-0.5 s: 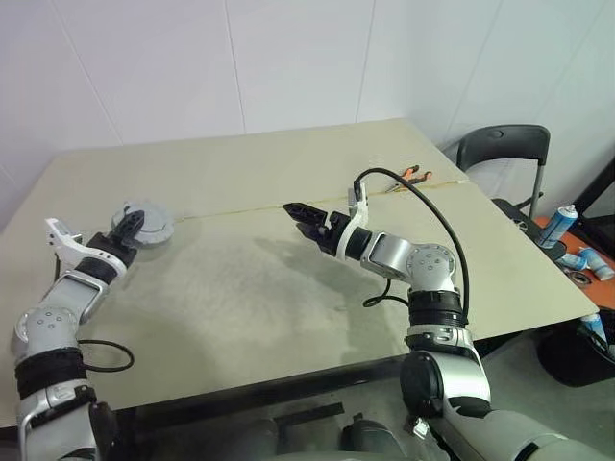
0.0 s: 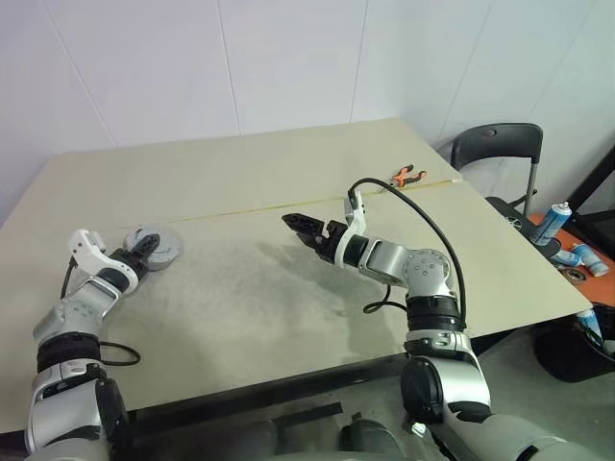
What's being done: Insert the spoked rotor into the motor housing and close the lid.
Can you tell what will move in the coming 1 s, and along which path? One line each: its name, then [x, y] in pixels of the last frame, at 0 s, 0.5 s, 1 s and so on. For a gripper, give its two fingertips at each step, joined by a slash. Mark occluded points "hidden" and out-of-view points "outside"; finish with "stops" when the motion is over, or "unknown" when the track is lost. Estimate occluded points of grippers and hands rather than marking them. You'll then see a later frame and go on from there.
round gray lid: [153, 247] [132, 259] [139, 257]
left gripper: [158, 235]/[155, 248] [86, 230]/[84, 236] [101, 196]/[99, 202]
right gripper: [282, 217]/[296, 233] [283, 215]/[297, 231] [292, 211]/[298, 219]

